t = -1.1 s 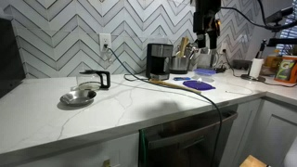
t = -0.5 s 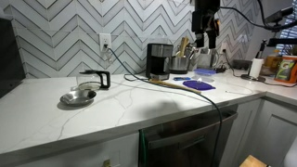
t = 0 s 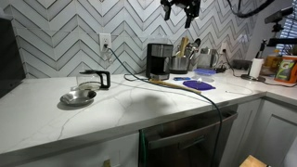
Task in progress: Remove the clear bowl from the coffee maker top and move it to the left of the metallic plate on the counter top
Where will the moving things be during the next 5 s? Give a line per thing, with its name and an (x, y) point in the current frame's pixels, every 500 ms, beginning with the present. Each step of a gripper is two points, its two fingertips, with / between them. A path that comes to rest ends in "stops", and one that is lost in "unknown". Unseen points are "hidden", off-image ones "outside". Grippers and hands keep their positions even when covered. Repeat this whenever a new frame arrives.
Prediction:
clear plastic bowl: (157, 40) (157, 40) (157, 40) (157, 40) (157, 40) (157, 40) (155, 37) (152, 33) (150, 29) (132, 28) (115, 26)
gripper: (186, 28)/(167, 21) (176, 24)/(158, 17) (172, 27)/(158, 21) (174, 31)/(163, 26) (174, 36)/(164, 31) (172, 38)/(162, 34) (168, 41)/(163, 38) (166, 40)/(165, 39) (161, 32)/(161, 32) (146, 26)/(145, 26) (129, 28)/(128, 28)

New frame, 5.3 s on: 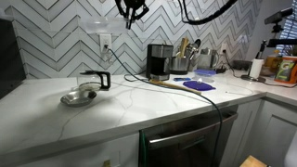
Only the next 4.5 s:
clear plastic bowl: (103, 25) (75, 35) (47, 44) (35, 67) (24, 91) (16, 109) (16, 116) stops
gripper: (129, 28)/(127, 28) (122, 29)/(121, 29) (84, 43)/(82, 43) (61, 66)/(59, 66) (55, 85)/(53, 86) (52, 96)/(50, 97) (57, 96)/(46, 99) (73, 64)/(47, 64) (109, 44)/(87, 42) (144, 38)/(124, 35)

